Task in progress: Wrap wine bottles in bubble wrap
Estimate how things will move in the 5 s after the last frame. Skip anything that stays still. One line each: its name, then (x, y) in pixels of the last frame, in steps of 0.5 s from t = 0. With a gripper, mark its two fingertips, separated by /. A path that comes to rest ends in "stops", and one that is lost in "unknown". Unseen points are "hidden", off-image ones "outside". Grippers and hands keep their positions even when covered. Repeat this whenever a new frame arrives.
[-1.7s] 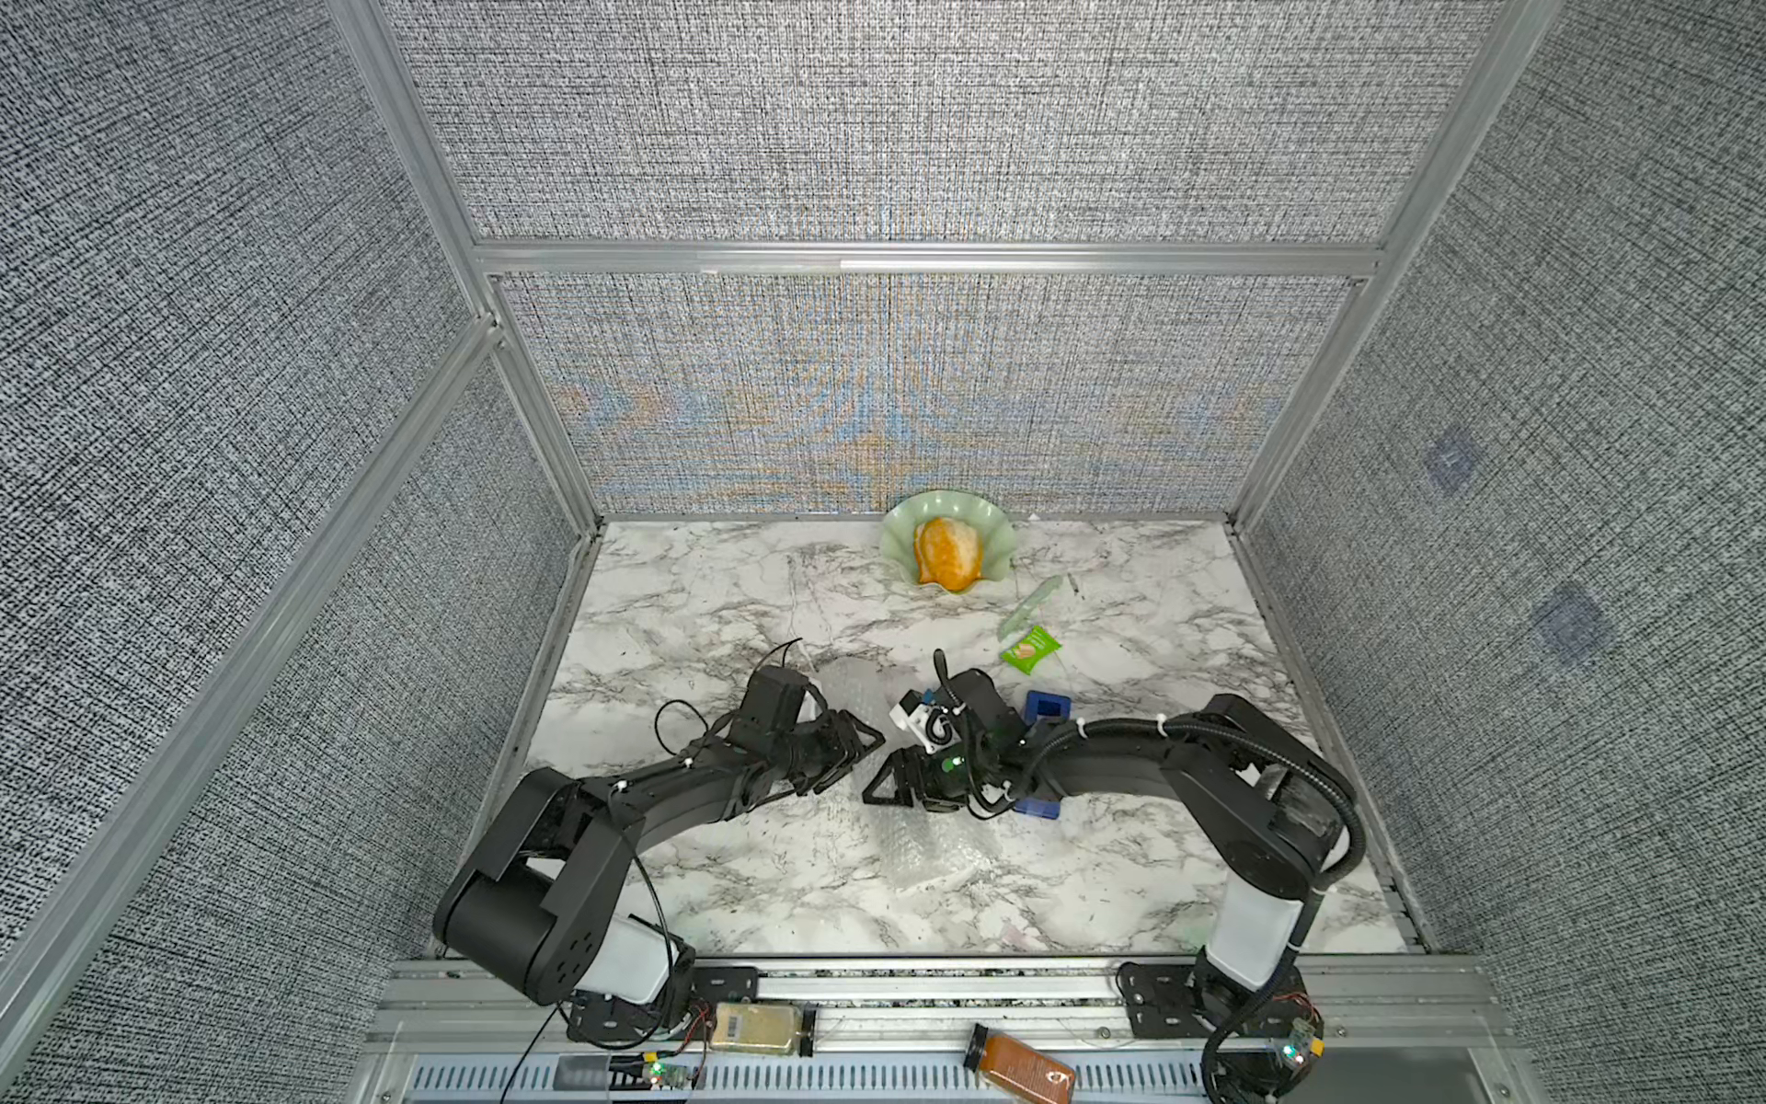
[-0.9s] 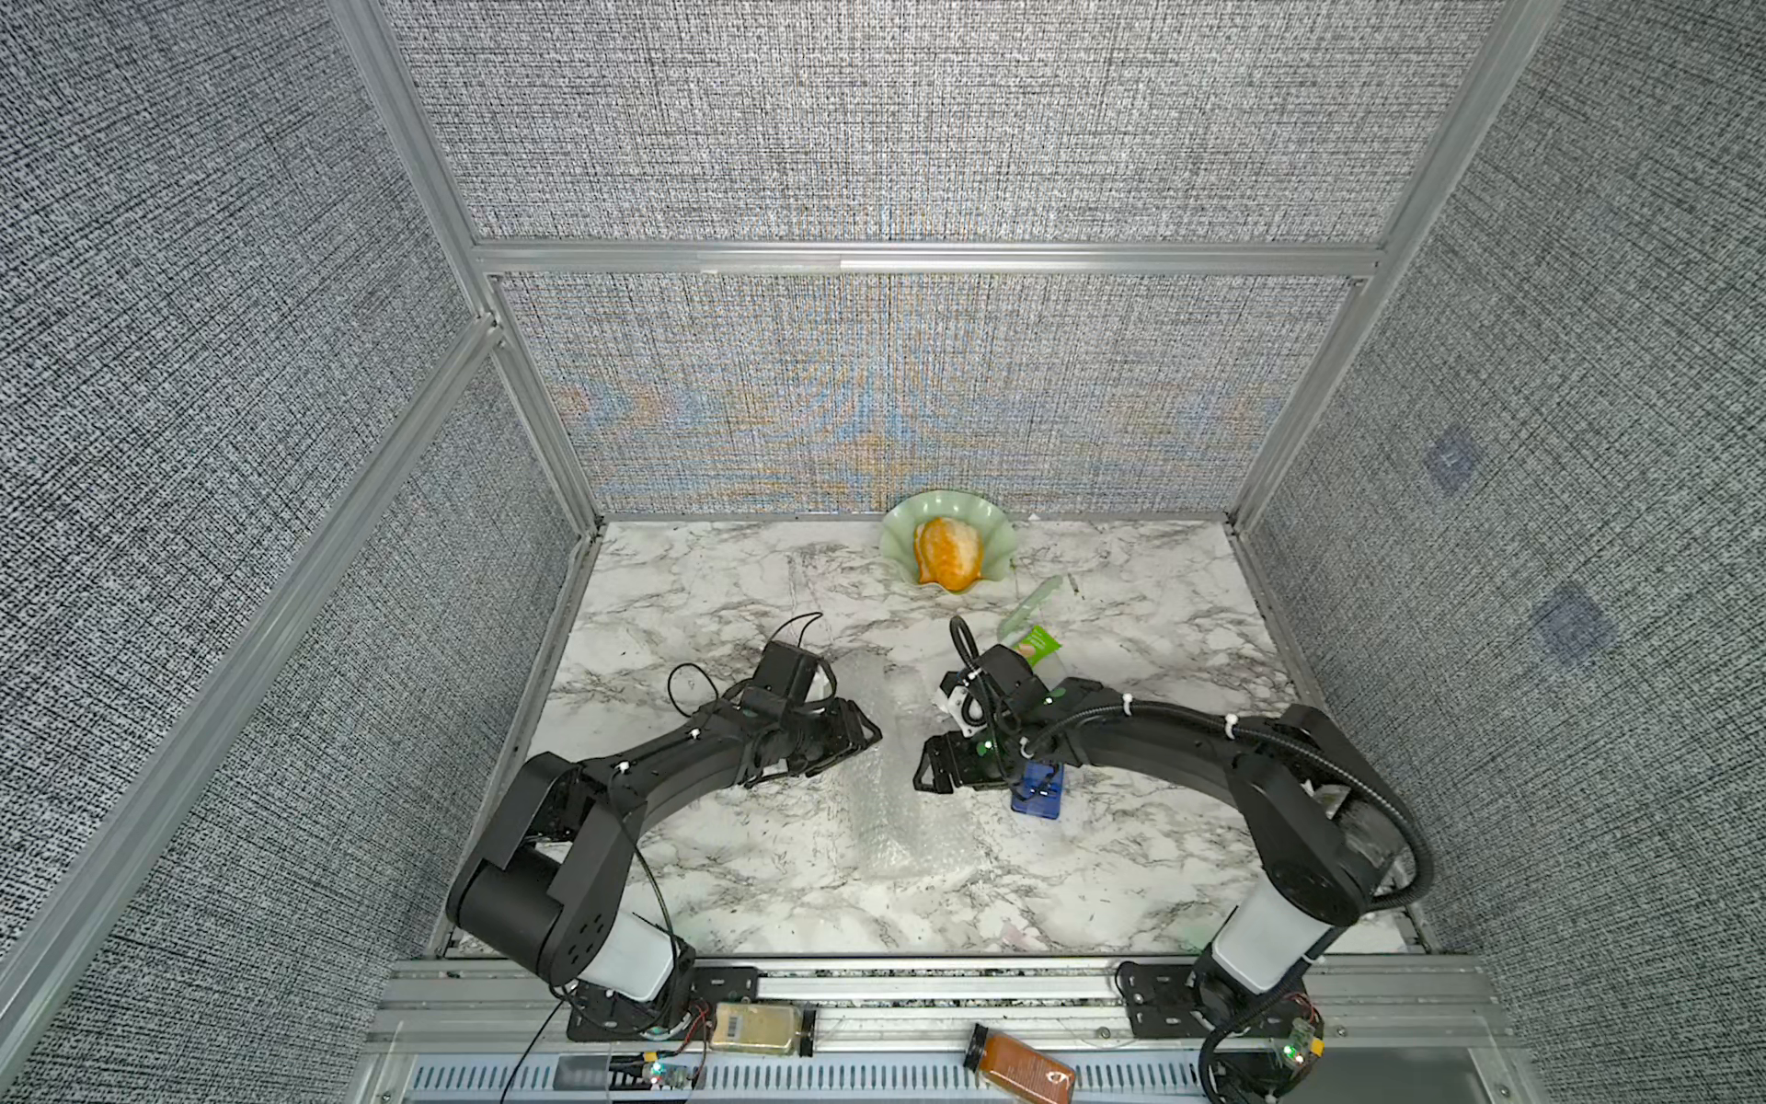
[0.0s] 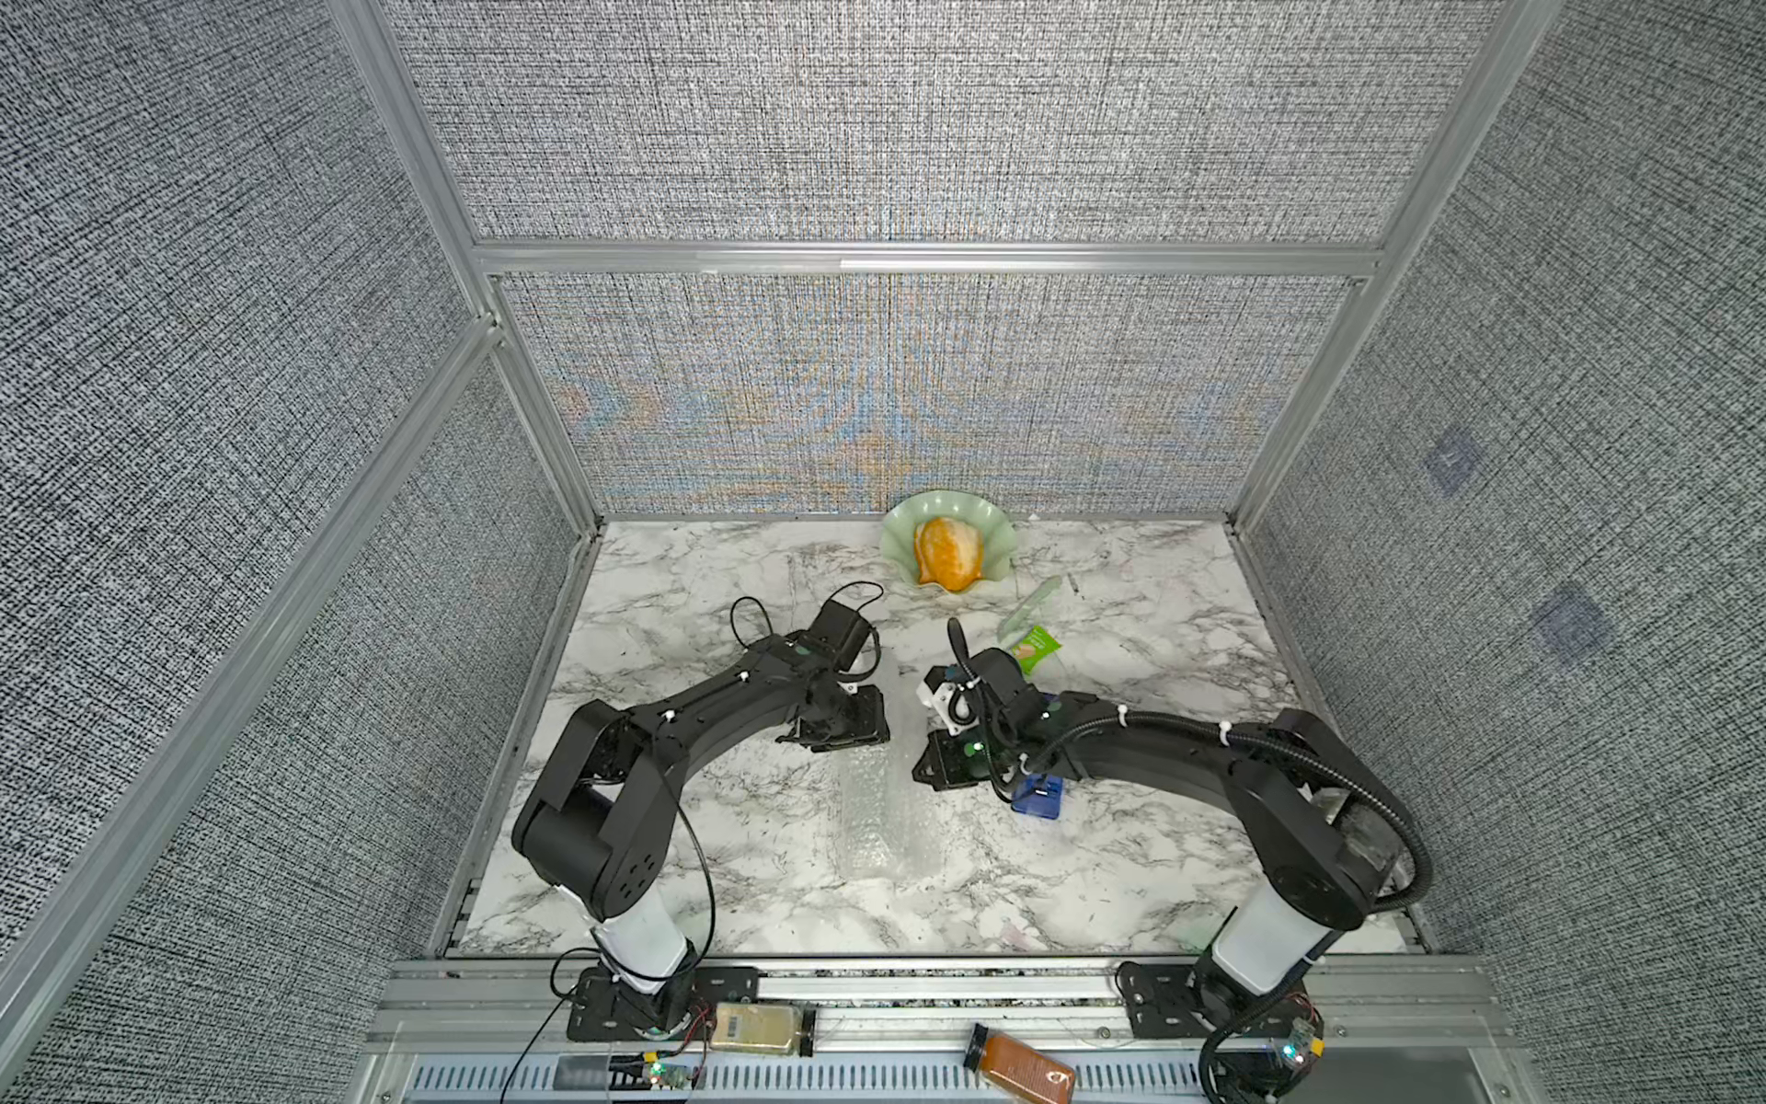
robot's left gripper: (851, 744)/(885, 739) (858, 739)/(897, 734) (860, 745)/(895, 739) (858, 731)/(899, 725) (883, 710)/(923, 713) (992, 803)/(1022, 824) (1012, 814)/(1037, 829) (1030, 806)/(1053, 819) (1020, 797)/(1024, 798) stops
robot's right gripper: (914, 776)/(915, 776) (900, 773)/(911, 771) (890, 771)/(902, 770) (912, 740)/(925, 738) (1048, 722)/(1075, 724) (1071, 785)/(1095, 792) (1069, 799)/(1085, 804) (1054, 787)/(1067, 791) (1047, 788)/(1058, 791) (1058, 769)/(1072, 773) (1058, 745)/(1080, 750)

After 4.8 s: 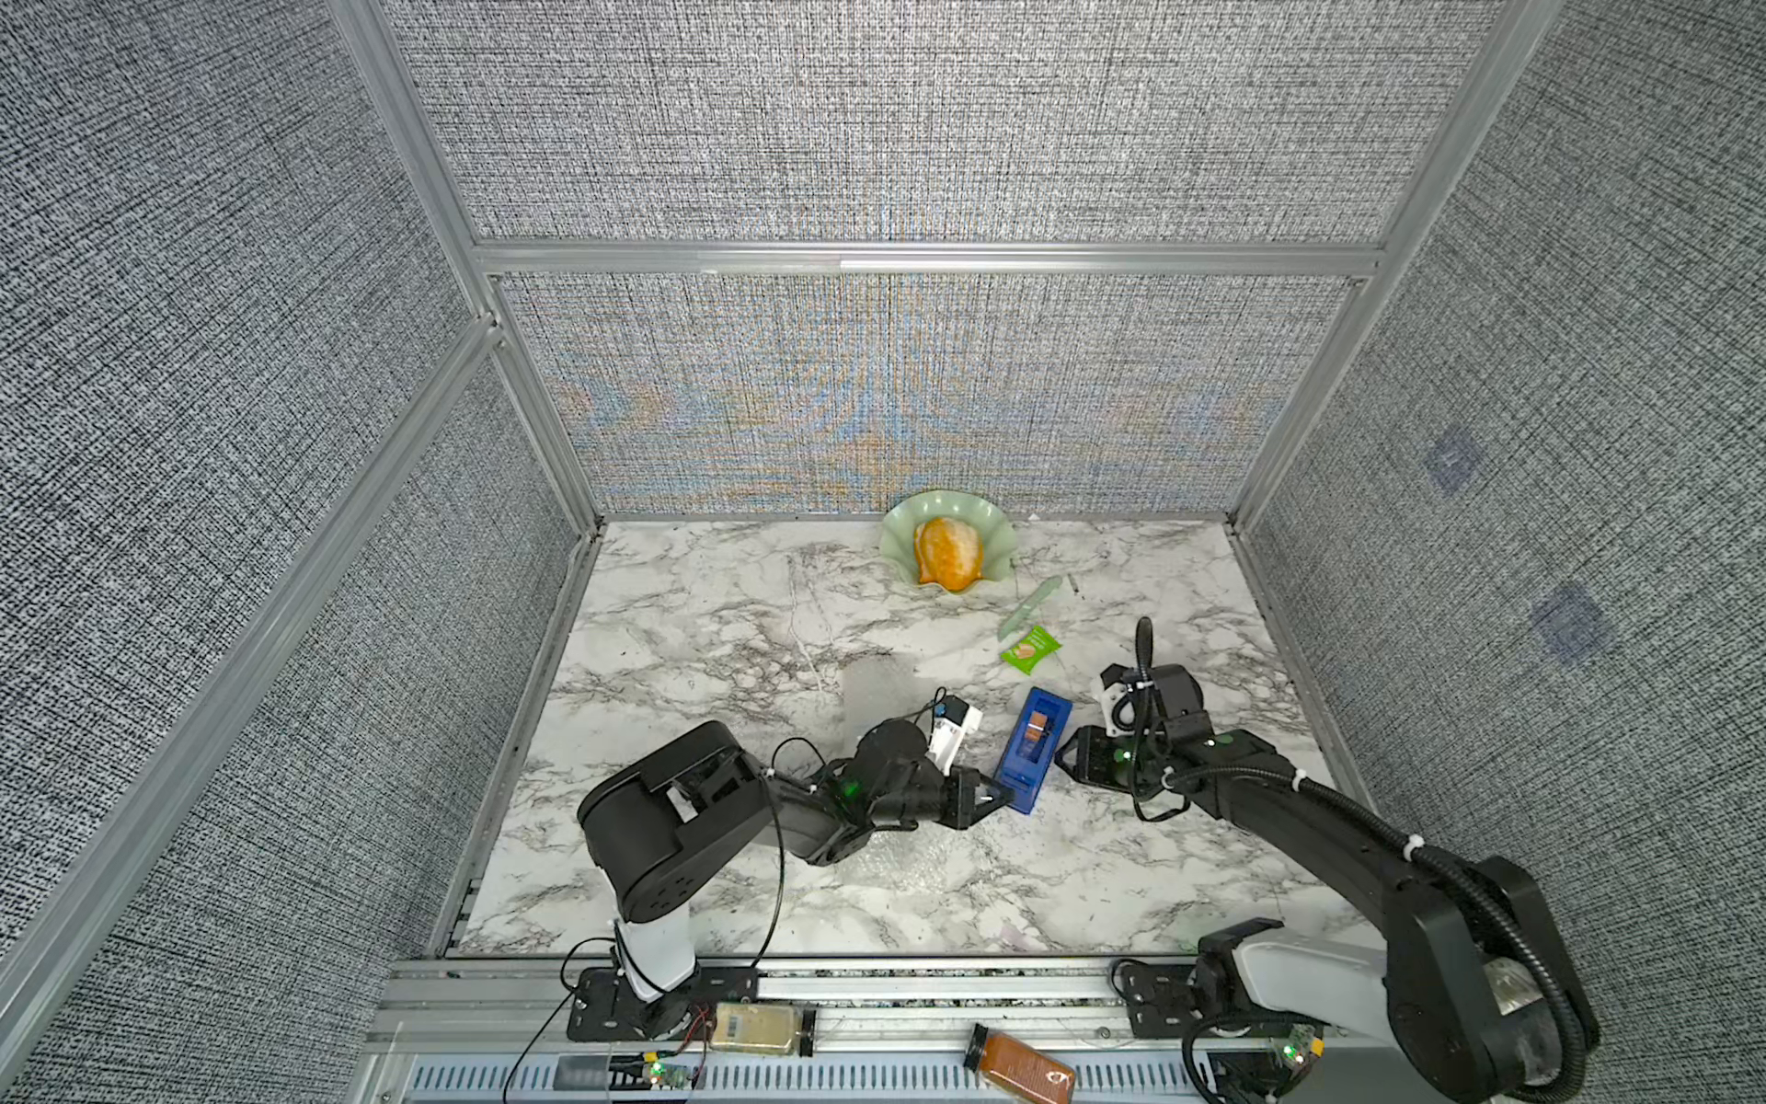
blue tape dispenser: (1032, 748) (1030, 746) (1028, 744) (1027, 742) (1026, 731) (1025, 720) (1024, 709) stops
robot's left gripper: (1012, 797)/(1013, 797) (1017, 815)/(1017, 815) (1030, 822)/(1031, 822) (1024, 797)/(1025, 797) (1016, 760)/(1017, 760) (1017, 746)/(1017, 747) (997, 770)/(998, 770) (987, 768)/(987, 768) (982, 773)/(983, 773) (987, 754)/(988, 754) (984, 737)/(984, 737)
robot's right gripper: (1055, 759)/(1077, 764) (1056, 743)/(1079, 749) (1045, 702)/(1071, 710) (1040, 701)/(1068, 706) (1051, 669)/(1082, 674) (1060, 673)/(1073, 674) (1056, 671)/(1071, 669) (1057, 667)/(1072, 663) (1068, 645)/(1097, 637) (1078, 676)/(1107, 678) (1064, 676)/(1074, 676)

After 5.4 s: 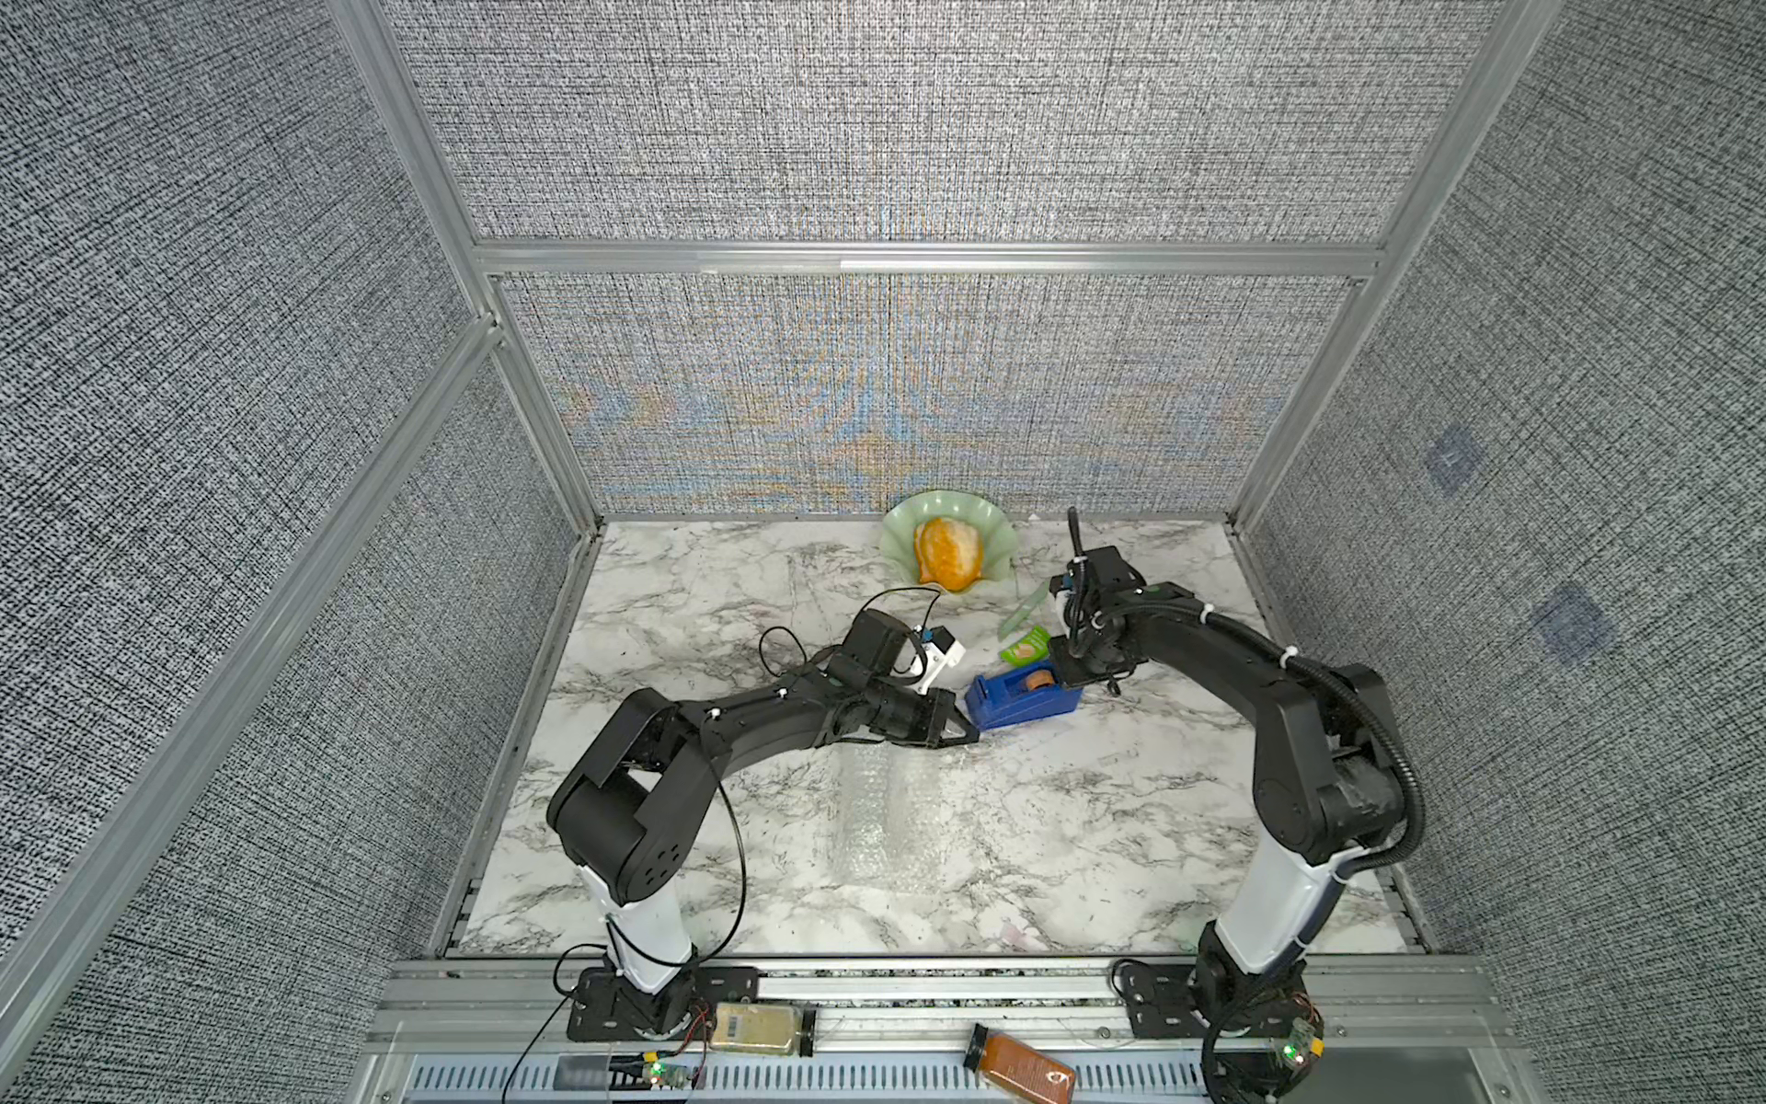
robot's left gripper: (977, 737)/(978, 737) (961, 743)/(962, 743) (955, 756)/(955, 756) (954, 755)/(955, 755) (958, 761)/(959, 761) (969, 775)/(970, 775) (959, 805)/(960, 805) (969, 764)/(970, 764) (961, 754)/(964, 754) (961, 745)/(963, 745) (966, 728)/(966, 729)
robot's right gripper: (1070, 673)/(1073, 673) (1065, 673)/(1068, 671) (1062, 669)/(1064, 667) (1046, 658)/(1066, 642) (991, 716)/(1004, 711) (989, 717)/(999, 714) (991, 716)/(1005, 712) (999, 696)/(1017, 691) (1000, 699)/(1018, 694) (1008, 694)/(1025, 691) (1010, 687)/(1026, 684)

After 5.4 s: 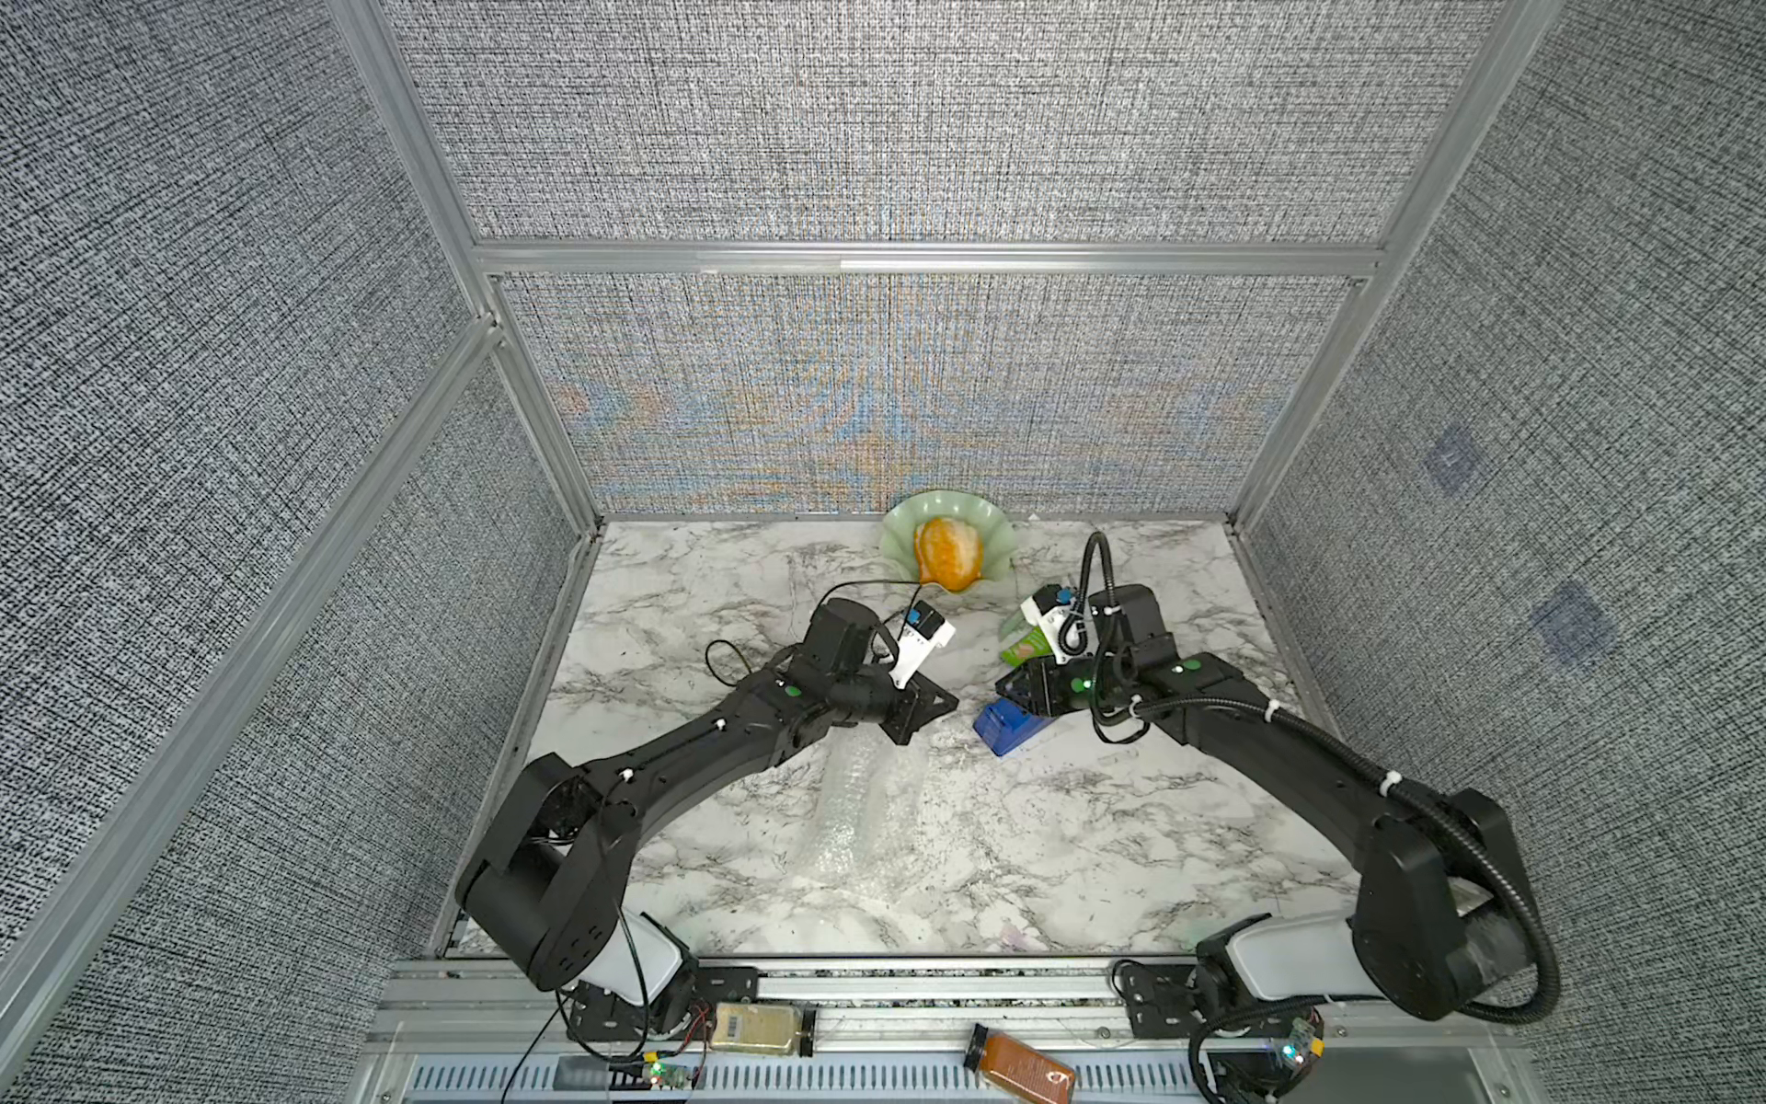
robot's left gripper: (955, 702)/(956, 703) (933, 688)/(934, 689) (943, 697)/(944, 698) (943, 696)/(945, 700) (917, 684)/(938, 714) (924, 685)/(941, 717) (926, 683)/(942, 716) (920, 677)/(939, 710) (896, 673)/(921, 700) (901, 664)/(915, 678) (911, 656)/(918, 666)
robot's right gripper: (997, 687)/(1012, 685) (966, 688)/(976, 678) (946, 680)/(947, 675) (942, 680)/(942, 680) (952, 680)/(952, 679) (928, 678)/(930, 666) (915, 671)/(917, 664) (919, 675)/(919, 674) (935, 684)/(935, 683) (942, 652)/(942, 652) (936, 652)/(936, 652)

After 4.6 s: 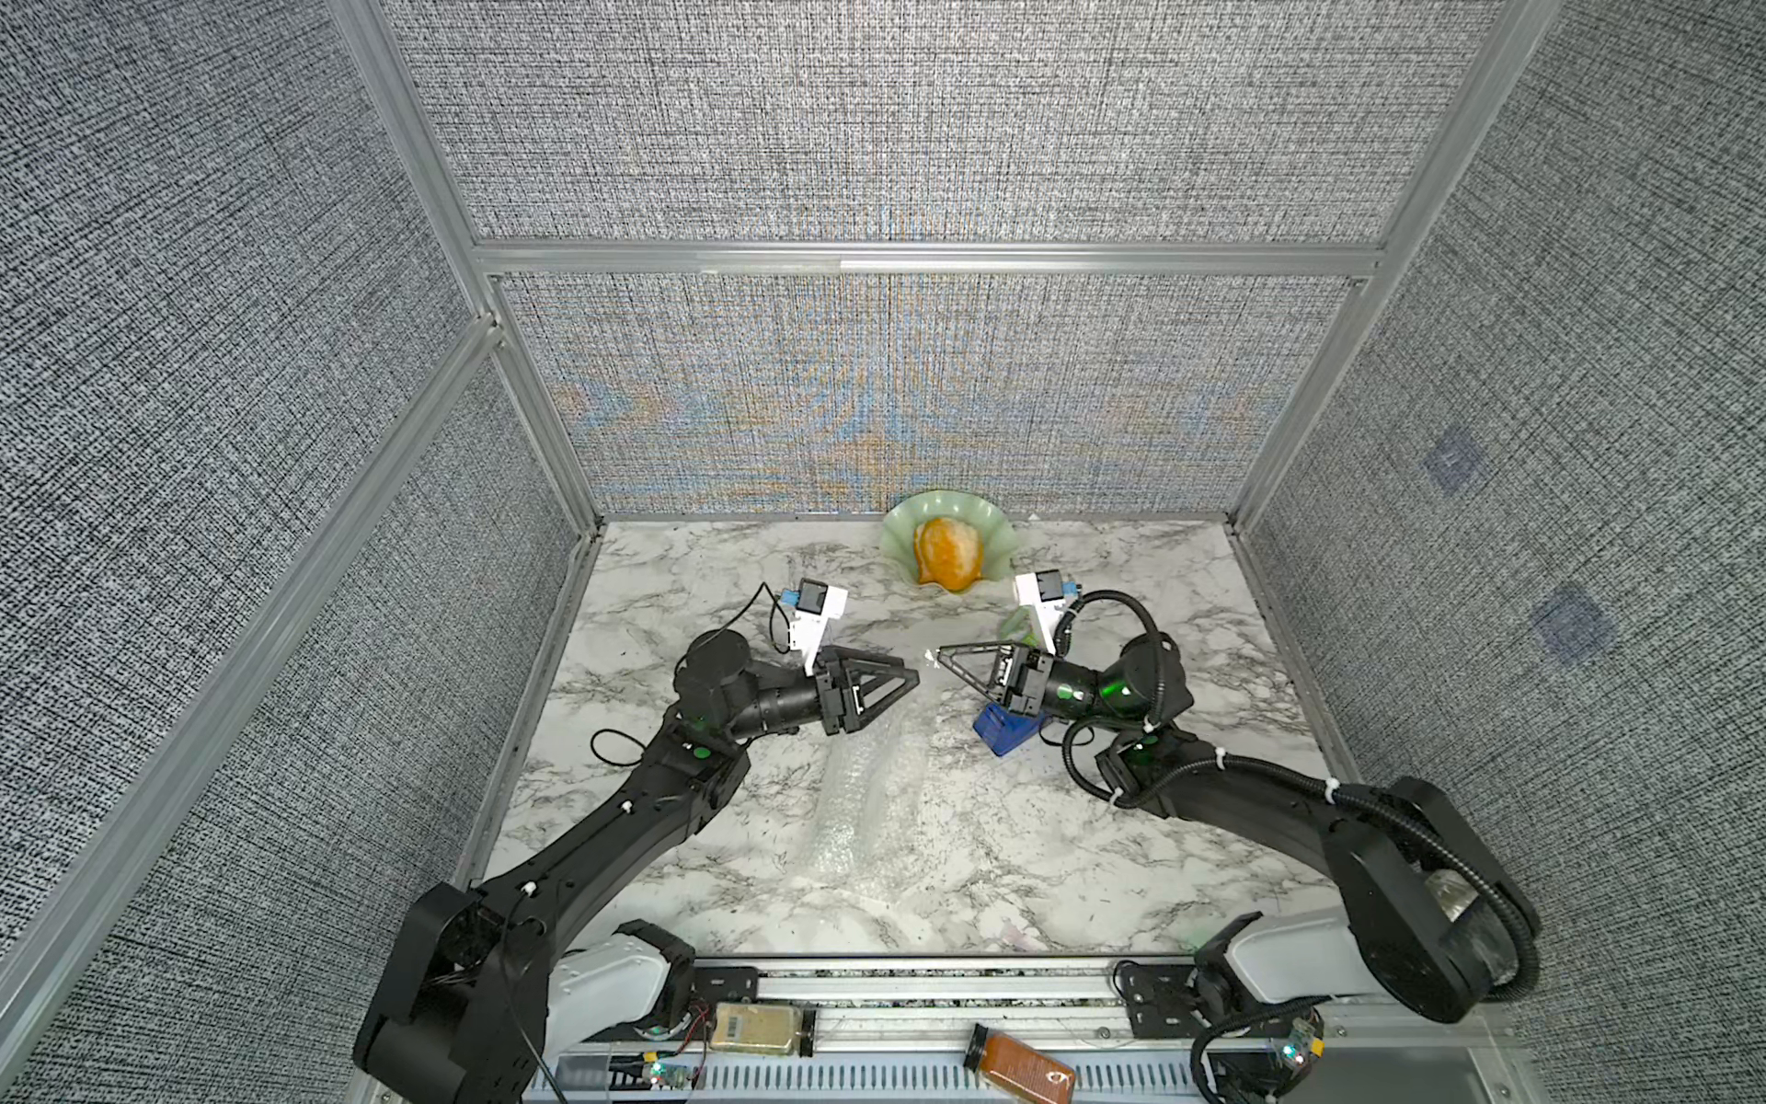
robot's left gripper: (903, 664)/(916, 677) (912, 653)/(917, 661) (916, 658)/(917, 661) (914, 667)/(914, 667) (880, 655)/(881, 655) (812, 721)/(813, 721) (824, 757)/(825, 756) (842, 780)/(843, 780) (839, 783)/(840, 783) (819, 749)/(820, 749) (882, 768)/(883, 768)
robot's right gripper: (941, 651)/(941, 651) (935, 654)/(935, 653) (934, 658)/(934, 658) (939, 660)/(939, 659) (944, 683)/(963, 686) (917, 764)/(943, 771) (906, 780)/(918, 784) (909, 763)/(909, 763) (883, 761)/(883, 762) (868, 757)/(873, 758) (861, 757)/(866, 759)

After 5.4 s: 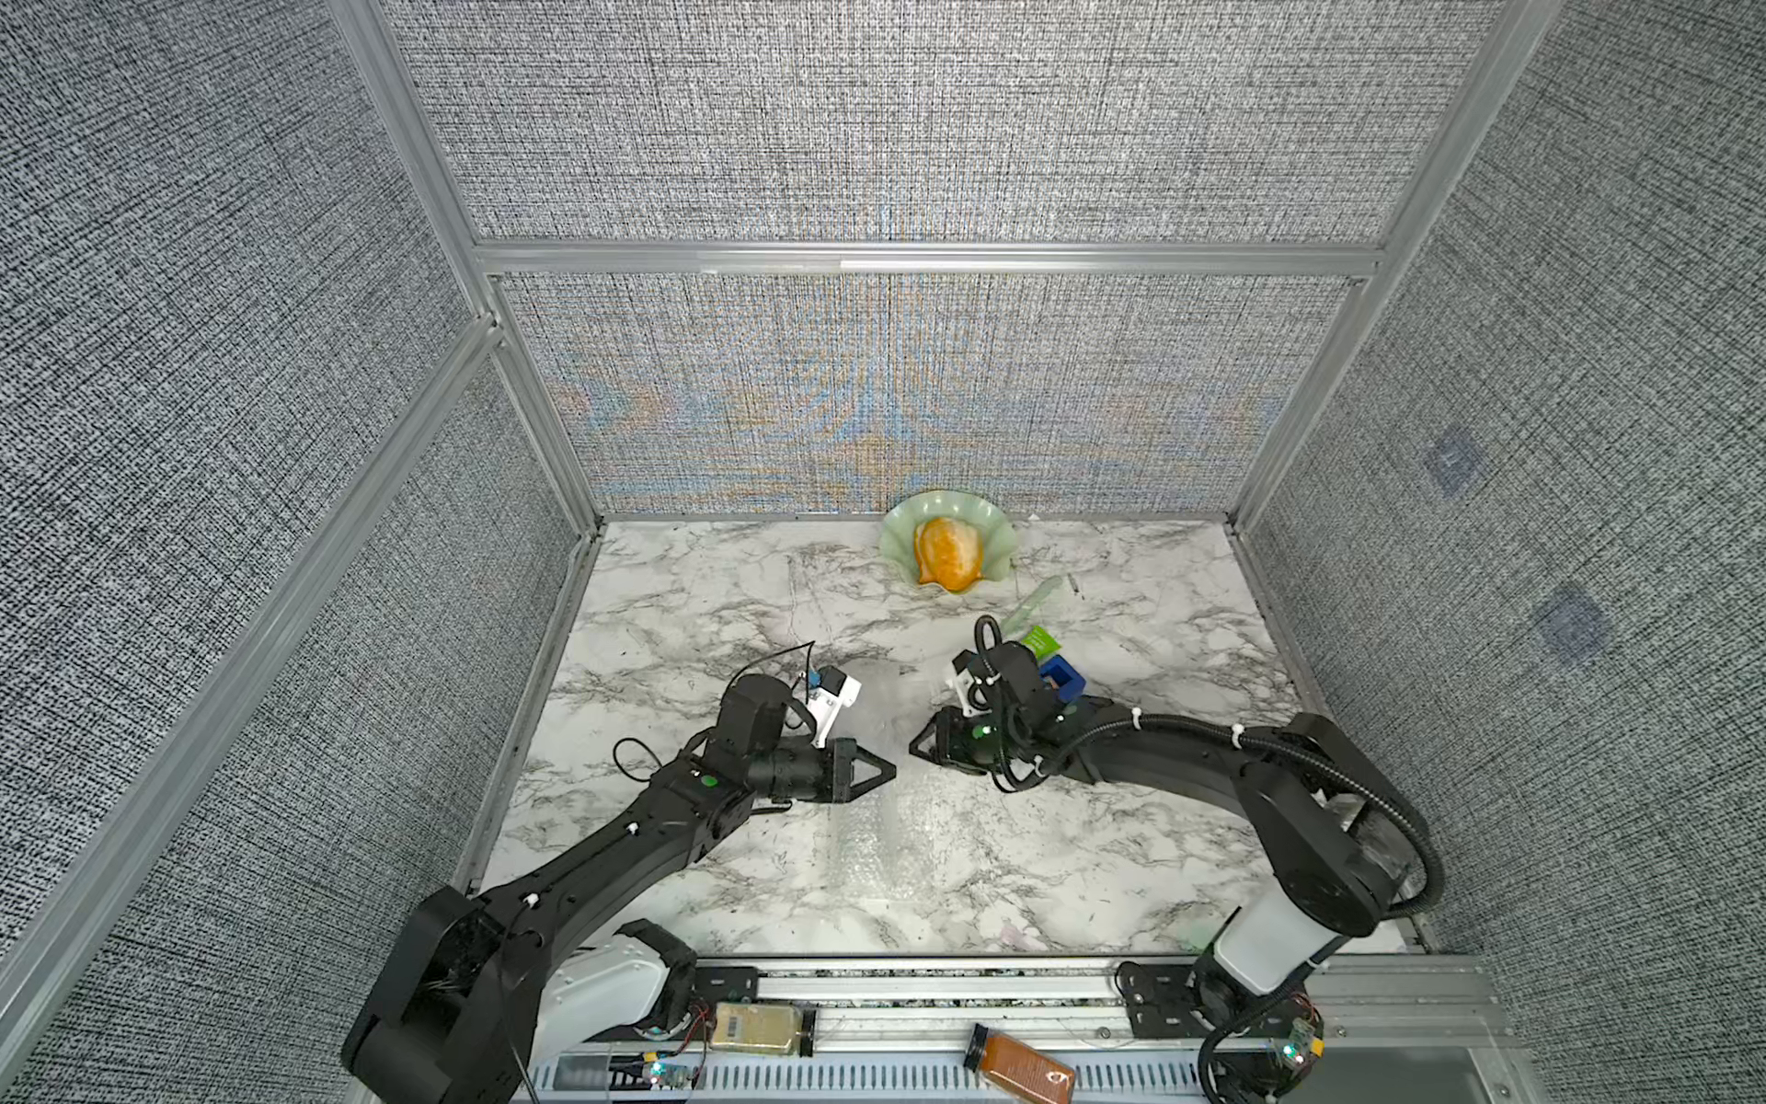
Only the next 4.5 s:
robot's left gripper: (894, 772)/(895, 772) (866, 748)/(867, 747) (838, 752)/(839, 751) (833, 773)/(835, 772) (848, 788)/(849, 787) (834, 785)/(835, 784) (815, 798)/(816, 798) (809, 766)/(810, 766) (804, 748)/(806, 747) (817, 748)/(818, 747)
robot's right gripper: (908, 748)/(925, 753) (908, 765)/(928, 770) (888, 750)/(889, 751) (858, 741)/(859, 741) (862, 753)/(864, 753) (850, 763)/(852, 763) stops

